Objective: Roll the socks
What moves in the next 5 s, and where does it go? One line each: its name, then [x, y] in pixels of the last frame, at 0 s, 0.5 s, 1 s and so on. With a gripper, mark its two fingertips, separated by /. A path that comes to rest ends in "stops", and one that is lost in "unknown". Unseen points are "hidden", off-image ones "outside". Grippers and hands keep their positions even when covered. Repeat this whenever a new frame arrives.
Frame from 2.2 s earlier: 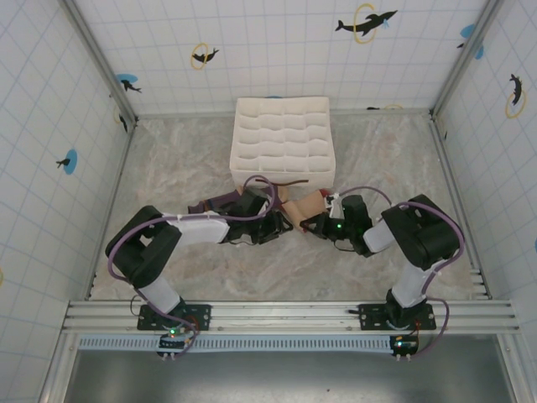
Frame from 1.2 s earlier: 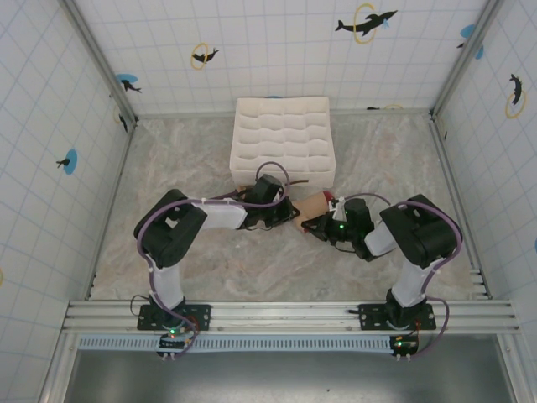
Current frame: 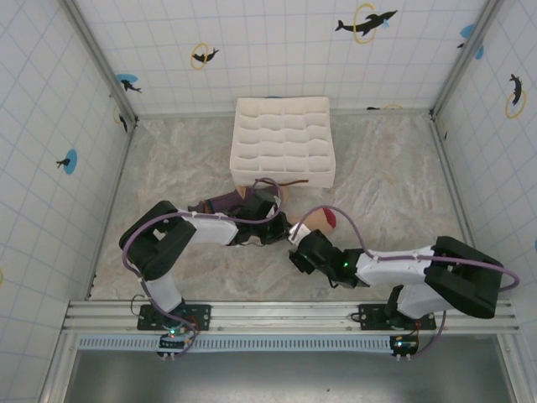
robot's left gripper: [293, 233]/[295, 232] [292, 234]/[294, 233] [286, 236]/[296, 229] [285, 238]/[296, 232] [293, 226]/[303, 220] [301, 219]/[302, 217] [293, 219]/[295, 218] [285, 224]/[286, 224] [282, 226]/[284, 225] [278, 227]/[290, 220] [283, 229]/[295, 223]
robot's right gripper: [292, 251]/[307, 235] [291, 238]/[296, 232] [299, 232]/[300, 231] [301, 223]/[302, 223] [303, 221]/[304, 221] [307, 218]/[311, 220] [300, 225]/[316, 223] [288, 237]/[302, 227] [292, 232]/[295, 230] [301, 231]/[304, 230] [307, 232]/[309, 232]

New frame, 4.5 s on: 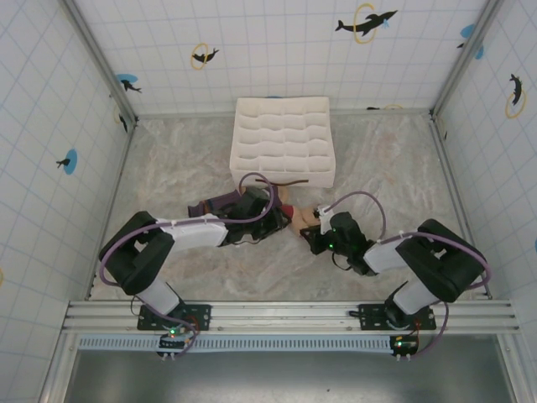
tan and red socks: [304, 218] [309, 219] [314, 219] [315, 218] [300, 218] [294, 222] [296, 221] [305, 221] [310, 224] [311, 223] [301, 223]
robot's left gripper: [278, 227]/[290, 220] [283, 229]/[295, 223] [295, 226]/[306, 221] [303, 221]/[304, 221] [287, 224]/[288, 224] [283, 229]/[284, 228] [276, 232]/[288, 225] [279, 230]/[292, 223] [290, 232]/[302, 227] [302, 227]/[303, 226] [291, 227]/[292, 227]
robot's right gripper: [301, 231]/[304, 230] [307, 232]/[309, 232] [312, 231]/[313, 232] [311, 230]/[319, 233] [293, 232]/[311, 222] [284, 241]/[300, 227] [290, 231]/[295, 228] [300, 229]/[304, 228] [306, 231]/[309, 231] [307, 230]/[314, 232] [296, 231]/[313, 224]

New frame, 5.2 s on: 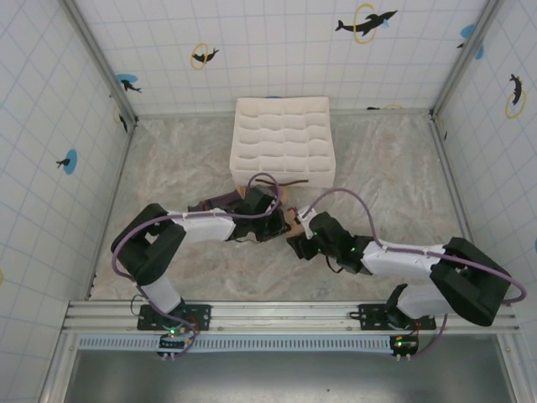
tan and red socks: [296, 223] [293, 224] [298, 224] [303, 225] [304, 224] [306, 224] [306, 224] [305, 224] [306, 221] [312, 200] [316, 172]
robot's left gripper: [288, 229]/[289, 229] [284, 231]/[286, 230] [281, 232]/[293, 226] [287, 229]/[298, 224] [298, 227]/[301, 225] [299, 225]/[302, 224] [299, 225]/[302, 224] [296, 226]/[305, 222] [290, 224]/[302, 219] [272, 203]/[287, 199] [227, 165]/[248, 158]
robot's right gripper: [289, 239]/[305, 227] [287, 236]/[295, 229] [297, 230]/[301, 228] [301, 229]/[304, 229] [303, 229]/[310, 230] [304, 219]/[320, 221] [303, 222]/[317, 225] [306, 226]/[308, 227] [307, 225]/[309, 225] [316, 207]/[319, 207] [318, 175]/[322, 174]

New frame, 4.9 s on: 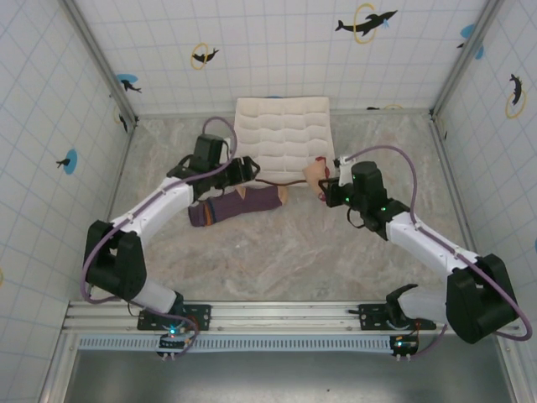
tan and red socks: [317, 177] [310, 153] [309, 148] [303, 142] [297, 137] [291, 132] [294, 139] [296, 140] stops
robot's left gripper: [238, 176]/[259, 169] [220, 169]/[239, 162] [227, 171]/[240, 166] [226, 167]/[237, 163] [225, 169]/[239, 164] [228, 162]/[245, 155] [254, 147]/[272, 134] [286, 141]/[305, 127] [286, 141]/[305, 127] [290, 140]/[302, 132] [293, 138]/[299, 134]
robot's right gripper: [320, 183]/[323, 182] [314, 159]/[318, 158] [314, 154]/[318, 153] [316, 153]/[319, 151] [300, 138]/[304, 136] [295, 137]/[298, 136] [298, 145]/[301, 143] stops

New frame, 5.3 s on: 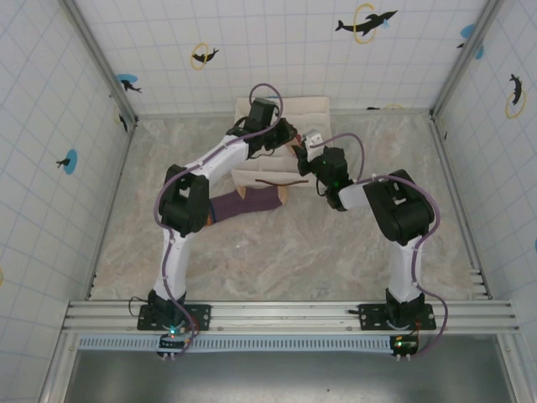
tan and red socks: [293, 143] [296, 143] [298, 144] [300, 148] [304, 150] [305, 150] [303, 149] [303, 150] [303, 151] [304, 151] [306, 146]
robot's left gripper: [291, 136]/[297, 133] [294, 137]/[300, 134] [298, 134]/[304, 133] [297, 144]/[302, 144] [307, 151]/[313, 153] [297, 142]/[321, 151] [279, 132]/[304, 140] [236, 146]/[261, 143] [232, 182]/[254, 178] [239, 190]/[261, 185] [246, 175]/[267, 168]
robot's right gripper: [294, 145]/[299, 142] [294, 147]/[303, 143] [299, 146]/[311, 143] [307, 140]/[319, 137] [311, 145]/[324, 141] [317, 148]/[331, 146] [302, 135]/[311, 135] [294, 117]/[302, 124] [287, 124]/[295, 134] [290, 130]/[299, 139] [289, 113]/[302, 121]

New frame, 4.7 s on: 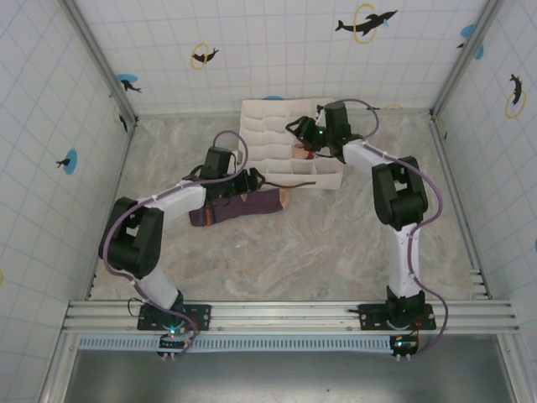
purple striped socks: [240, 206] [240, 206] [240, 206] [247, 206] [265, 213] [266, 215] [270, 215] [288, 216] [293, 218] stops
robot's left gripper: [242, 186]/[263, 180] [247, 168]/[269, 162] [232, 186]/[257, 183] [230, 215]/[253, 210] [275, 225]/[298, 219] [272, 210]/[297, 206] [248, 219]/[273, 218] [281, 228]/[304, 227] [275, 219]/[298, 216] [243, 244]/[260, 242] [254, 245]/[264, 241]
robot's right gripper: [287, 126]/[297, 136] [295, 118]/[310, 124] [301, 177]/[325, 179] [302, 221]/[330, 216] [308, 220]/[336, 216] [312, 227]/[340, 221] [308, 231]/[336, 225] [307, 233]/[333, 226] [299, 241]/[319, 229] [288, 258]/[302, 242] [282, 266]/[290, 251]

